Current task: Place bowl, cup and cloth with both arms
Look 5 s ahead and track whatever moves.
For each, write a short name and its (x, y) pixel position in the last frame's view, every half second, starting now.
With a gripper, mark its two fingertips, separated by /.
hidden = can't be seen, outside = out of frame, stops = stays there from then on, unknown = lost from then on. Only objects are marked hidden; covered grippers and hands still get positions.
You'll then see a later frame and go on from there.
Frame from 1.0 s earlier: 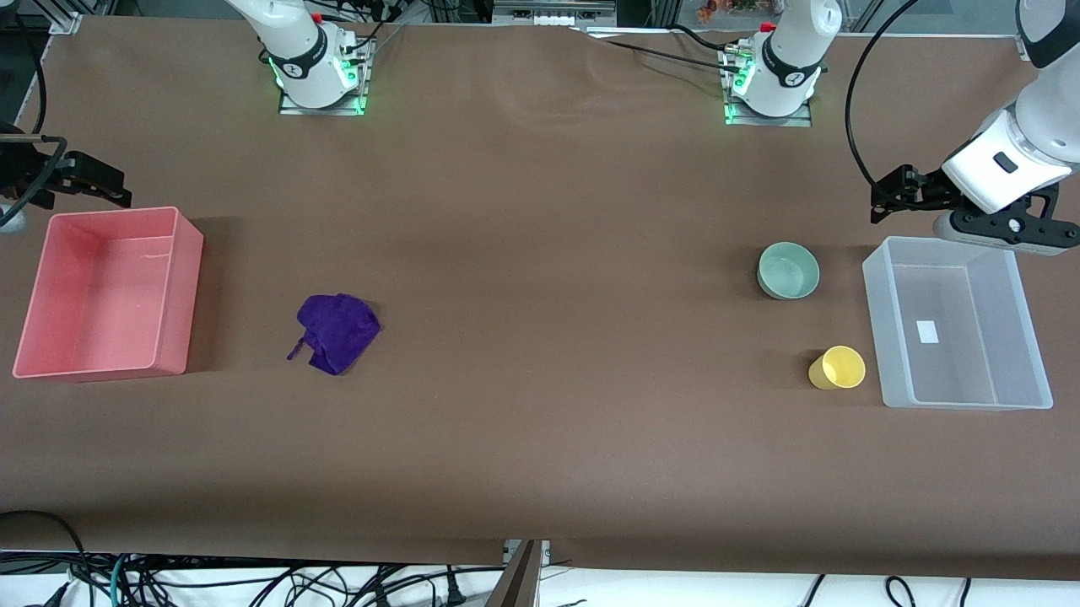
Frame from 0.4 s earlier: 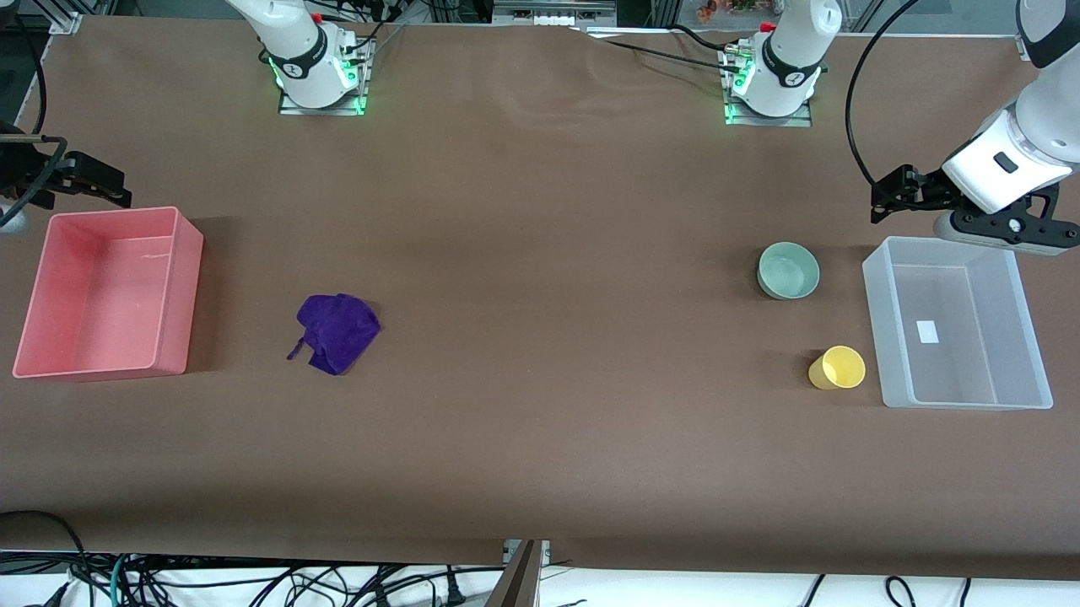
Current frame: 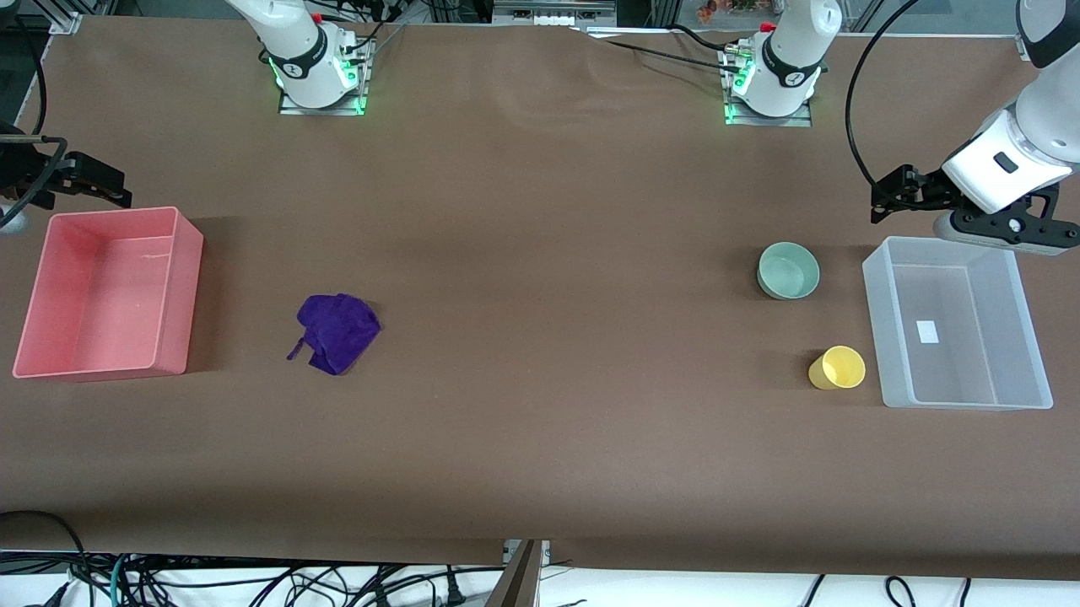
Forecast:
purple cloth: (337, 332) (337, 332) (337, 332) (337, 332) (337, 332) (337, 332) (337, 332) (342, 332) (263, 311) (152, 278) (106, 263)
green bowl: (788, 270) (788, 270) (788, 270) (788, 270) (788, 270) (788, 270) (788, 270) (785, 270) (817, 263) (884, 257) (937, 279)
robot's left gripper: (876, 217)/(941, 227) (876, 216)/(941, 227) (875, 216)/(940, 226) (874, 216)/(939, 226) (858, 225)/(919, 235) (841, 271)/(891, 282) (801, 267)/(843, 279) (798, 275)/(812, 280) (818, 275)/(819, 276) (916, 275)/(918, 276) (975, 291)/(977, 292)
robot's right gripper: (55, 202)/(126, 201) (55, 203)/(126, 201) (57, 204)/(128, 202) (77, 224)/(145, 222) (158, 271)/(214, 269) (249, 303)/(295, 308) (309, 328)/(352, 332) (331, 333)/(355, 336) (301, 329)/(305, 330) (123, 278)/(128, 277) (74, 260)/(78, 259)

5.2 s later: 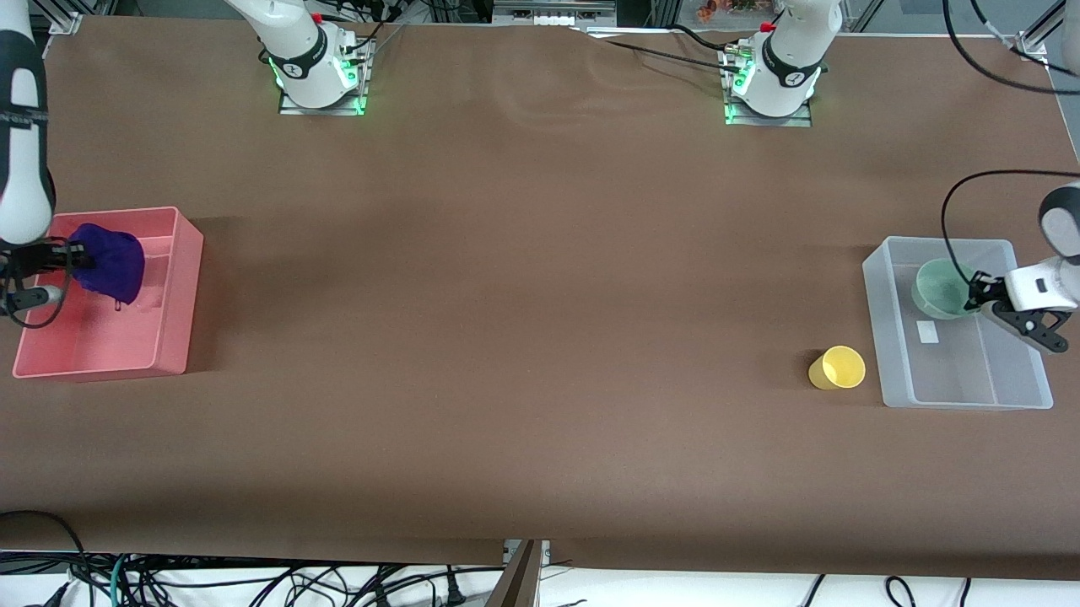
purple cloth: (106, 263) (128, 274) (137, 280) stops
yellow cup: (837, 368) (837, 368) (837, 368) (837, 368) (854, 354) (876, 337) (899, 319) (962, 283) (949, 285) (938, 291) (942, 290)
robot's left gripper: (968, 305)/(970, 305) (952, 320)/(970, 332) (952, 307)/(996, 341) (865, 339)/(900, 378) (850, 365)/(882, 402) (849, 380)/(857, 390) (915, 338)/(916, 340) (980, 291)/(981, 292) (966, 299)/(968, 301) (966, 291)/(987, 323) (965, 264)/(1010, 304)
robot's right gripper: (86, 264)/(90, 263) (111, 277)/(114, 276) (62, 294)/(96, 286) (51, 280)/(114, 270) (91, 229)/(155, 224) (51, 206)/(122, 203) stops

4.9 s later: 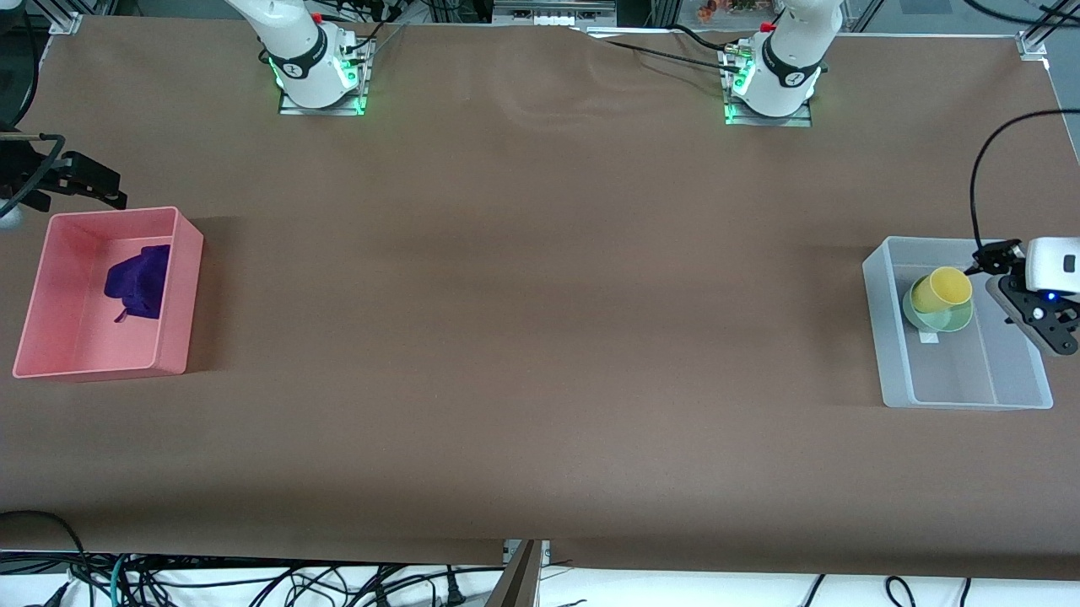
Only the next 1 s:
robot's left gripper: (969, 272)/(1008, 315) (936, 260)/(993, 290) (886, 215)/(954, 230)

